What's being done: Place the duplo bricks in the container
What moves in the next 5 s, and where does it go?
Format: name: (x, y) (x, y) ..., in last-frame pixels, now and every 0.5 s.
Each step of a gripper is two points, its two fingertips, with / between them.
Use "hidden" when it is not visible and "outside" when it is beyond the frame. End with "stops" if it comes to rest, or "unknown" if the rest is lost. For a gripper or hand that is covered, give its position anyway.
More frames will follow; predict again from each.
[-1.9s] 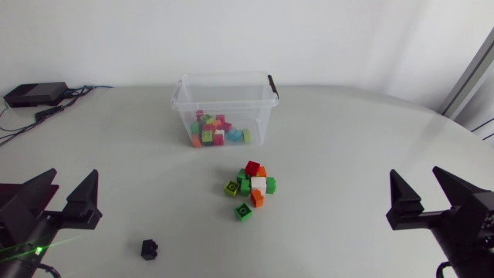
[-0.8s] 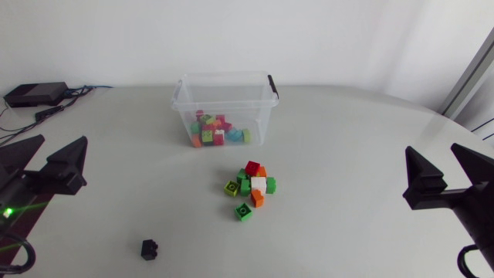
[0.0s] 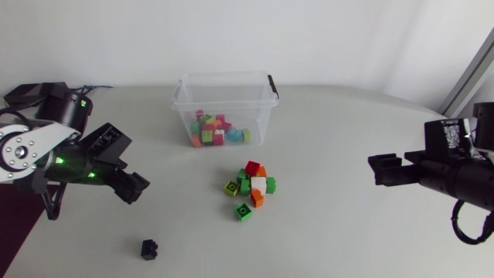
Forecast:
black duplo brick: (150, 249) (150, 249) (150, 249) (150, 249) (154, 217) (169, 166) (185, 125) (197, 101) (203, 84) (223, 117) (226, 127)
green duplo brick: (271, 185) (271, 185) (271, 185) (271, 185) (271, 185) (271, 185) (271, 185) (272, 187) (284, 181) (288, 159) (271, 115)
robot's left gripper: (128, 170)/(150, 190) (141, 216)/(144, 248) (148, 240)/(146, 271) (153, 247)/(151, 266) (154, 223)/(154, 236) (168, 167)/(171, 179) (186, 128)/(191, 137) (197, 101)/(204, 108) (201, 86)/(209, 92) (198, 77)/(215, 88) (193, 107)/(206, 132)
robot's right gripper: (364, 163)/(402, 160) (341, 188)/(371, 174) (320, 206)/(345, 184) (312, 212)/(335, 186) (288, 218)/(306, 192) (272, 211)/(281, 184) (267, 200)/(273, 177) (268, 193)/(270, 185) (279, 195)/(281, 186) (285, 174)/(287, 165) (263, 115)/(268, 108)

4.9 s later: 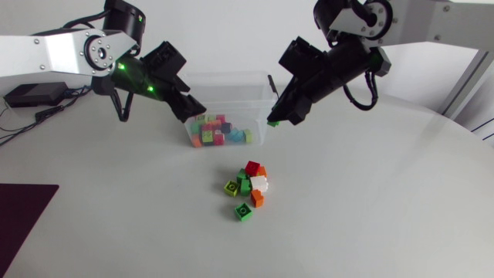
green duplo brick: (275, 118) (257, 100) (246, 85) hidden (228, 133) stops
lime duplo brick: (232, 188) (232, 188) (232, 188) (232, 188) (232, 188) (232, 188) (233, 191) (227, 161) (217, 109) (213, 85) (215, 106)
robot's left gripper: (190, 93)/(206, 115) (207, 143)/(211, 172) (206, 161)/(208, 190) (204, 172)/(205, 202) (217, 181)/(216, 212) (231, 173)/(227, 201) (233, 187)/(227, 207) (226, 194)/(224, 203) (206, 126)/(205, 136) (206, 66)/(211, 73) (210, 49)/(217, 55)
robot's right gripper: (268, 124)/(272, 116) (251, 103)/(257, 97) (241, 88)/(248, 83) (235, 68)/(244, 62) (251, 68)/(274, 55) (276, 125)/(296, 107) (281, 143)/(300, 122) (274, 163)/(292, 138) (264, 179)/(281, 152) (260, 188)/(278, 160) (260, 194)/(278, 166)

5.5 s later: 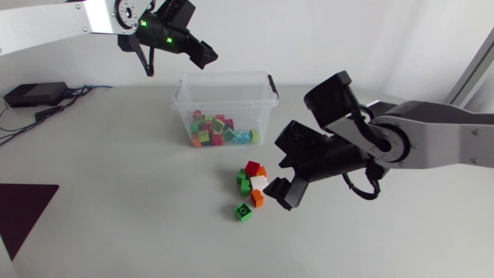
orange duplo brick: (257, 198) (257, 198) (257, 198) (257, 196) (258, 196) (260, 196) (274, 187) (298, 173) (322, 158) (328, 154) (330, 141)
robot's left gripper: (199, 45)/(218, 61) (185, 102)/(199, 127) (177, 144)/(186, 174) (183, 158)/(190, 190) (189, 167)/(197, 199) (191, 167)/(199, 201) (211, 190)/(219, 222) (223, 193)/(235, 222) (232, 193)/(247, 219) (234, 205)/(247, 229) (236, 211)/(241, 220)
robot's right gripper: (263, 198)/(281, 170) (265, 203)/(282, 179) (256, 206)/(276, 187) (253, 199)/(268, 187) (252, 203)/(264, 192) (257, 204)/(269, 194) (265, 202)/(270, 198) (299, 178)/(306, 175) (325, 165)/(332, 163) (328, 165)/(335, 163) (329, 154)/(335, 152)

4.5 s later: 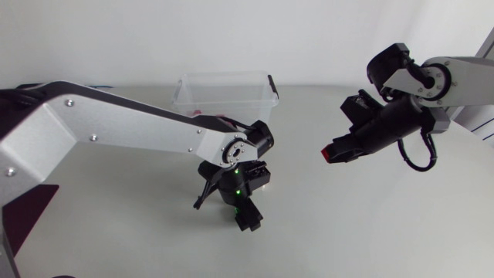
orange duplo brick: (328, 154) (330, 141) (283, 99) hidden hidden (244, 122) (245, 122) (246, 123) (247, 124) (250, 124) (254, 123)
green duplo brick: (243, 212) hidden (212, 175) (201, 156) (189, 137) (180, 109) (184, 87) (195, 72) (206, 56) (225, 83) (245, 127)
robot's left gripper: (234, 205)/(247, 229) (236, 211)/(241, 220) (208, 173)/(215, 182) (195, 148)/(203, 155) (185, 136)/(193, 143) (174, 115)/(182, 121) (174, 69)/(184, 74) (194, 65)/(202, 69) (205, 54)/(214, 58) (202, 48)/(225, 59) (184, 81)/(205, 106)
robot's right gripper: (328, 165)/(335, 163) (329, 154)/(335, 152) (282, 109)/(289, 107) (258, 82)/(265, 81) (244, 64)/(250, 63) (228, 71)/(251, 64) (257, 61)/(288, 53) (278, 98)/(311, 86) (282, 121)/(313, 107) (263, 155)/(289, 135) (260, 194)/(277, 171)

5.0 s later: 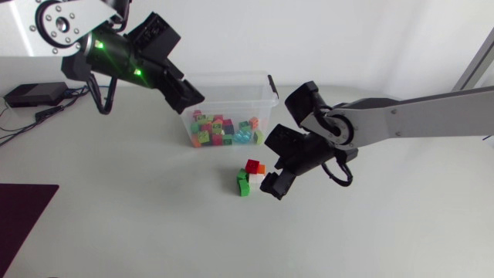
white duplo brick: (257, 181) (257, 181) (257, 181) (258, 183) (262, 185) (265, 163) (261, 122) (247, 78) (242, 108) (239, 119) (239, 120)
red duplo brick: (252, 167) (252, 167) (252, 167) (249, 168) (243, 168) stops
joined orange and lime duplo bricks: (257, 172) (257, 172) (256, 171) (253, 171) (248, 172) stops
green duplo brick: (242, 176) (242, 176) (242, 176) (240, 178) (235, 179) stops
robot's left gripper: (184, 81)/(205, 106) (170, 115)/(188, 141) (166, 112)/(184, 139) (163, 119)/(180, 144) (162, 117)/(179, 143) (164, 119)/(181, 145) (181, 135)/(195, 164) (188, 145)/(199, 173) (194, 151)/(205, 179) (216, 159)/(226, 184) (231, 154)/(240, 178)
robot's right gripper: (260, 194)/(277, 171) (254, 194)/(267, 173) (261, 190)/(267, 167) (258, 194)/(260, 171) (258, 193)/(258, 183) (275, 188)/(275, 179) (256, 110)/(261, 102) (245, 82)/(251, 77) (232, 88)/(250, 76) (290, 90)/(313, 76) (308, 124)/(330, 107)

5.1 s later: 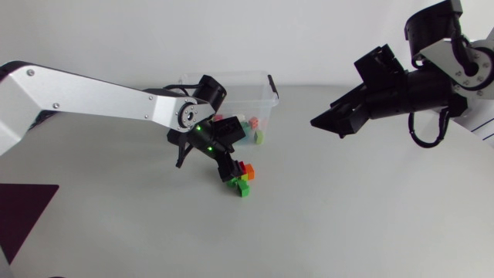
red duplo brick: (239, 168) (238, 167) (227, 146) (208, 111) (210, 77) (215, 109) (216, 119) stops
joined orange and lime duplo bricks: (245, 172) (245, 172) (245, 172) (245, 172) (245, 172) (245, 172) (245, 172) (247, 171) (257, 155) (270, 111) (263, 83)
robot's left gripper: (233, 154)/(242, 178) (237, 160)/(243, 176) (225, 160)/(228, 168) (206, 119)/(211, 127) (208, 72)/(215, 78) (200, 68)/(219, 80) (169, 85)/(193, 105) (172, 117)/(191, 141) (197, 159)/(207, 185) (222, 170)/(229, 194) (228, 168)/(234, 190)
robot's right gripper: (308, 127)/(329, 111) (293, 136)/(313, 117) (273, 157)/(288, 136) (256, 170)/(263, 145) (258, 173)/(261, 149) (260, 173)/(262, 149) (250, 181)/(247, 157) (245, 184)/(243, 172) (256, 164)/(256, 155) (265, 122)/(267, 113) (259, 71)/(264, 64)

